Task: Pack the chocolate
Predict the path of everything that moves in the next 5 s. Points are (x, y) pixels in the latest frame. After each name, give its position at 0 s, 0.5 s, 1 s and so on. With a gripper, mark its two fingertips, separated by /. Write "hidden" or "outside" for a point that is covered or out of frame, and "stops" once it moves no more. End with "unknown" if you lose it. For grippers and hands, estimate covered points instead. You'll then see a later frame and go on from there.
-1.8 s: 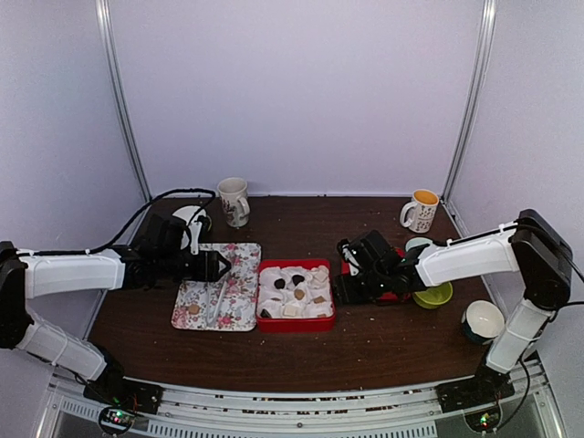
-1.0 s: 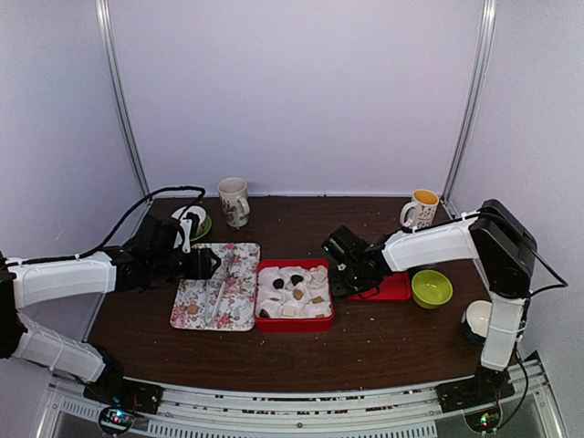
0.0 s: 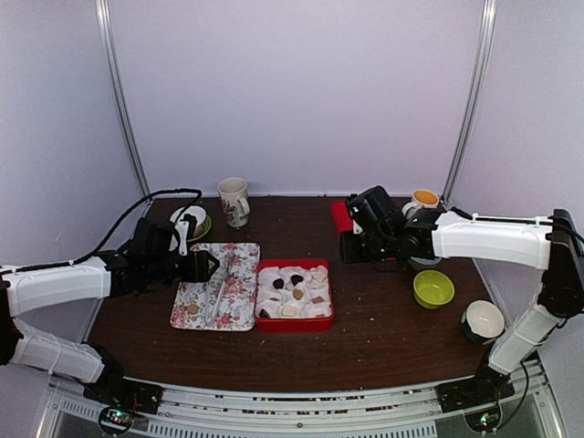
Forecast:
red square lid: (369, 232) (341, 207) (318, 199) (297, 189) (291, 171) (284, 152) (277, 166) (280, 201) (293, 236) (297, 256) (285, 244)
robot's left gripper: (199, 263)/(218, 263) (196, 250)/(224, 248) (194, 234)/(218, 228) (203, 223)/(221, 221) (229, 218)/(234, 218) (234, 194)/(235, 195) (237, 195)/(236, 194) (209, 230)/(221, 230) (201, 247)/(220, 251) (211, 245)/(233, 253) (209, 237)/(233, 244)
robot's right gripper: (344, 249)/(344, 249) (328, 225)/(328, 225) (307, 216)/(307, 216) (297, 216)/(297, 216) (289, 202)/(289, 202) (294, 179)/(294, 179) (283, 177)/(283, 177) (278, 236)/(278, 236) (278, 255)/(278, 255) (297, 263)/(297, 263) (281, 244)/(281, 244)

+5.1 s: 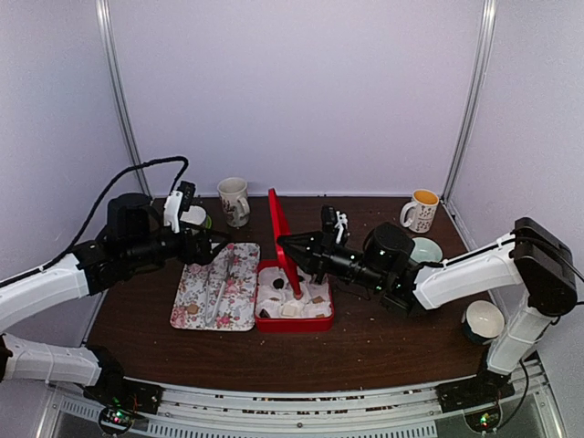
red square lid: (284, 242) (290, 257) (305, 257) (317, 256) (310, 266) (302, 271) (273, 269) stops
robot's left gripper: (206, 231)/(230, 238) (216, 236)/(239, 243) (239, 240)/(260, 248) (276, 239)/(291, 246) (294, 246)/(308, 253) (282, 231)/(299, 239) (237, 229)/(260, 235) (188, 253)/(218, 249) (192, 267)/(216, 255) (208, 276)/(224, 259) (223, 276)/(232, 264)
robot's right gripper: (278, 242)/(278, 242) (280, 260)/(280, 260) (299, 261)/(299, 261) (315, 256)/(315, 257) (324, 258)/(325, 261) (329, 257)/(336, 261) (314, 261)/(331, 264) (315, 259)/(335, 254) (308, 252)/(328, 235) (300, 257)/(316, 235) (299, 256)/(314, 235)

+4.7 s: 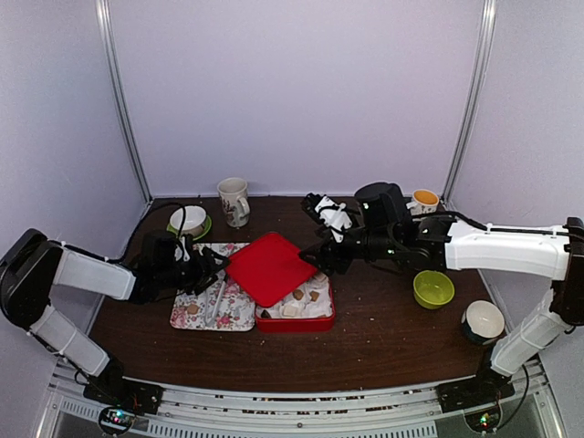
red square lid: (270, 268) (272, 267) (274, 266) (272, 249) (268, 238) (267, 251) (267, 252) (269, 251) (291, 208) (291, 214) (275, 235)
robot's left gripper: (217, 276)/(229, 261) (226, 270)/(231, 262) (231, 260)/(233, 258) (225, 239)/(227, 237) (219, 222)/(221, 221) (216, 237)/(218, 234) (216, 237)/(218, 235) (202, 229)/(215, 210) (169, 204)/(192, 193) (174, 206)/(200, 200) (187, 225)/(212, 220)
robot's right gripper: (299, 257)/(314, 235) (299, 256)/(314, 235) (299, 258)/(314, 236) (304, 253)/(318, 230) (296, 286)/(305, 249) (283, 300)/(281, 270) (275, 282)/(274, 277) (276, 278)/(276, 275) (304, 238)/(305, 235) (312, 229)/(314, 226) (295, 227)/(296, 227)

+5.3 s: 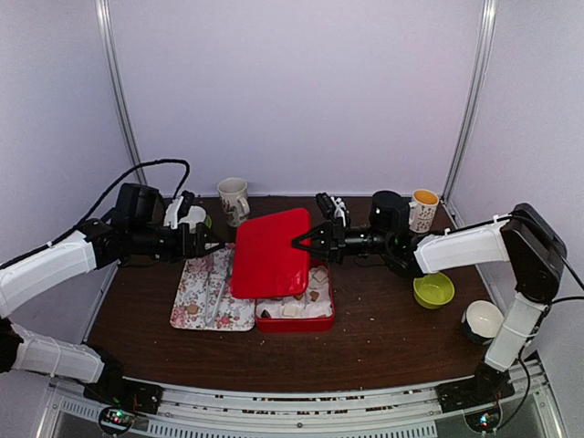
red square lid: (271, 255) (279, 265) (284, 271) (288, 276) (292, 281) (296, 285) (303, 285) (300, 284) stops
robot's left gripper: (201, 249)/(224, 243) (226, 274)/(246, 270) (238, 282)/(257, 278) (245, 288)/(261, 282) (253, 289)/(262, 286) (253, 295)/(263, 293) (249, 290)/(259, 287) (248, 288)/(258, 285) (247, 289)/(258, 285) (235, 284)/(254, 278) (212, 276)/(239, 267)
robot's right gripper: (293, 243)/(293, 244) (304, 258)/(305, 259) (309, 263)/(309, 264) (316, 271)/(318, 274) (320, 277)/(324, 282) (323, 279)/(330, 282) (329, 285)/(341, 287) (323, 280)/(336, 280) (316, 285)/(336, 280) (320, 281)/(342, 275) (327, 270)/(350, 262)

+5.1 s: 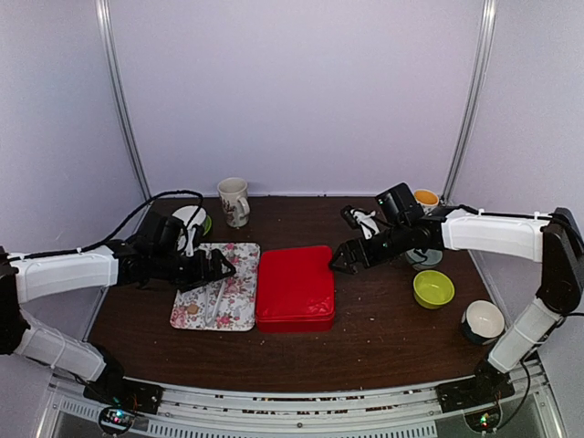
robot's left gripper: (209, 281)/(235, 271) (196, 268)/(224, 263) (190, 274)/(220, 271) (217, 282)/(243, 281) (227, 275)/(252, 273) (229, 276)/(254, 273) (232, 277)/(257, 274) (236, 276)/(261, 272) (240, 276)/(265, 272) (244, 277)/(267, 273) (247, 279)/(268, 274)
robot's right gripper: (330, 267)/(353, 259) (349, 247)/(376, 249) (344, 255)/(368, 257) (343, 264)/(360, 262) (343, 259)/(358, 257) (334, 255)/(352, 253) (324, 253)/(341, 254) (324, 255)/(335, 258) (327, 258)/(332, 260) (326, 263)/(330, 265) (325, 266)/(330, 268)

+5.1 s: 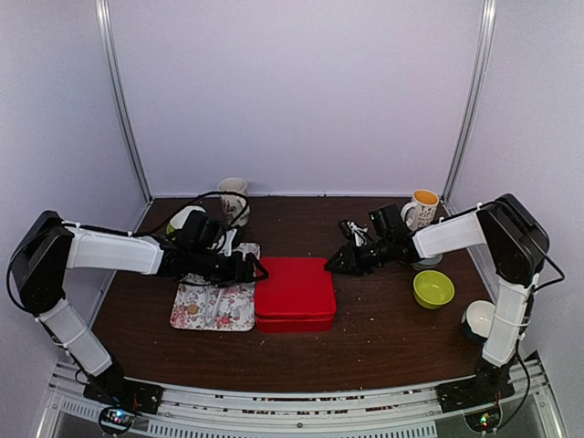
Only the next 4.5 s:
robot's left gripper: (248, 279)/(268, 275) (251, 283)/(269, 278) (248, 289)/(267, 285) (249, 294)/(266, 290) (251, 294)/(265, 291) (246, 299)/(263, 296) (244, 311)/(260, 308) (246, 315)/(262, 312) (247, 316)/(262, 313) (252, 317)/(266, 314)
robot's right gripper: (325, 268)/(330, 269) (323, 275)/(330, 277) (320, 285)/(330, 286) (318, 297)/(330, 297) (317, 301)/(330, 299) (322, 311)/(333, 309) stops

